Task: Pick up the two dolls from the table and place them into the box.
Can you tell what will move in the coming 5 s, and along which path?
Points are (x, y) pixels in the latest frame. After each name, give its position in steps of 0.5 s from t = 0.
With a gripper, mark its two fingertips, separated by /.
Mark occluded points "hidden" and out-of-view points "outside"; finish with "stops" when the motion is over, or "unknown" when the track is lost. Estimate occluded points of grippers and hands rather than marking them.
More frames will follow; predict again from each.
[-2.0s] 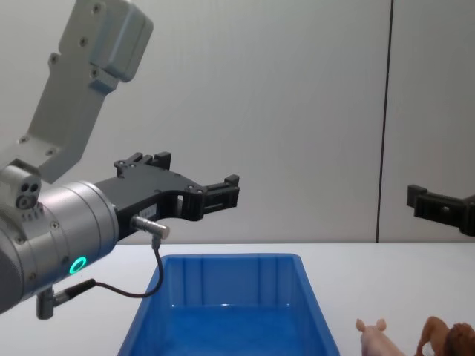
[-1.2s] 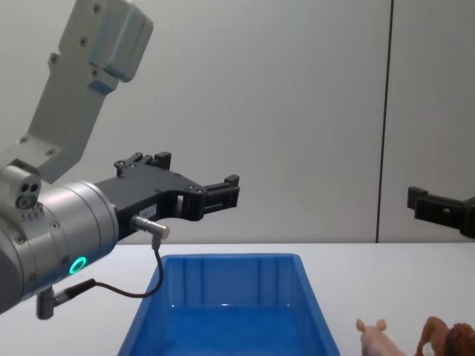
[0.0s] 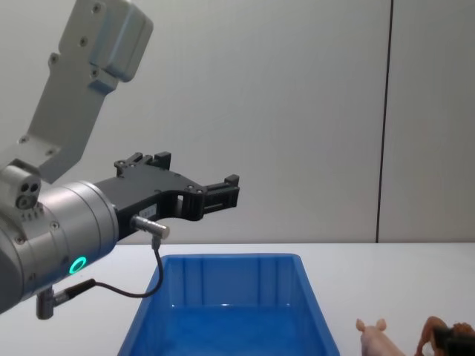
brown toy lion: (451, 346) (451, 346) (447, 343) (434, 283) (382, 220) (297, 223) (227, 310) (232, 308) stops
robot's right gripper: (440, 336)/outside outside outside/(464, 348) (431, 301)/(455, 289) (371, 213)/(393, 202) (288, 218)/(311, 207) (258, 240)/(302, 217) (312, 245)/(359, 221) (351, 285)/(399, 259) (358, 352)/(408, 322) outside

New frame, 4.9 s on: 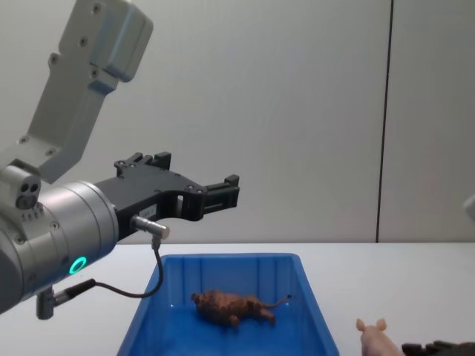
brown toy lion: (232, 308) (232, 308) (232, 308) (231, 308) (227, 309) (222, 309) stops
pink toy pig: (384, 352) (385, 343) (377, 293) (341, 217) (275, 278) (209, 338) stops
robot's left gripper: (164, 170)/(227, 191) (164, 170)/(227, 191) (164, 170)/(227, 191) (164, 170)/(227, 191) (164, 171)/(227, 191) (164, 170)/(227, 191) (164, 171)/(227, 191) (154, 175)/(218, 197) (76, 219)/(143, 245) (18, 292)/(91, 319) (15, 350)/outside
robot's right gripper: outside/(407, 355) outside (374, 320)/(395, 310) (332, 230)/(352, 221) (269, 232)/(296, 221) (245, 252)/(294, 233) (294, 258)/(341, 235) (322, 263)/(368, 237) (330, 264)/(375, 237) stops

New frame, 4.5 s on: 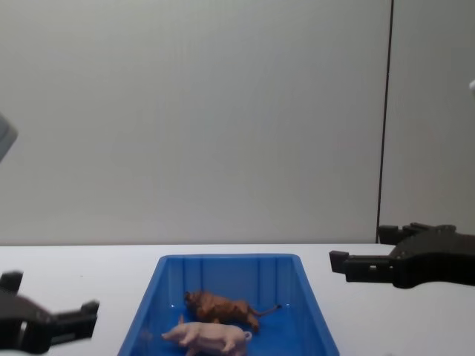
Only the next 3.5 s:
blue toy figure: hidden hidden hidden hidden (68, 313) (169, 308) (243, 310) (262, 319)
robot's left gripper: (18, 292)/(91, 319) (15, 350)/outside outside outside (59, 309)/(90, 321) (122, 230)/(155, 246) (194, 202)/(248, 229) unknown

